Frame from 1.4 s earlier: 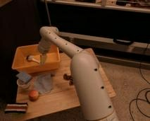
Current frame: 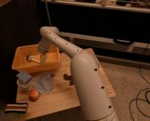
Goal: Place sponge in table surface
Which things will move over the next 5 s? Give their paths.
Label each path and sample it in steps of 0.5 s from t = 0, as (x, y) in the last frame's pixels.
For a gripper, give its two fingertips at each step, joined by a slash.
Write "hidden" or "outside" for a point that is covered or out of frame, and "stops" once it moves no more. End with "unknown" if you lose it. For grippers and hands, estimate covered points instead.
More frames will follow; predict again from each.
robot's right gripper: (41, 65)/(36, 53) (41, 65)/(36, 53) (41, 65)/(36, 53) (38, 64)/(36, 52) (37, 64)/(37, 51) (32, 65)/(37, 52) (27, 64)/(36, 52) (27, 65)/(36, 53) (18, 72)/(29, 59) (17, 78)/(27, 64) (17, 79)/(27, 66)

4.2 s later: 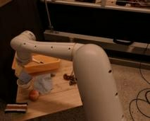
blue sponge: (24, 77) (24, 77) (24, 77) (25, 78) (25, 78) (25, 78) (25, 78) (23, 75) (26, 74) (40, 77) (56, 81)
robot's right gripper: (17, 75)/(28, 62) (17, 79)/(27, 65) (16, 80)/(27, 67) (16, 83)/(27, 70) (15, 85)/(26, 72) (17, 83)/(26, 73) (19, 82)/(27, 73) (16, 80)/(24, 70) (16, 78)/(24, 68) (30, 81)/(38, 71) (48, 83)/(57, 74)

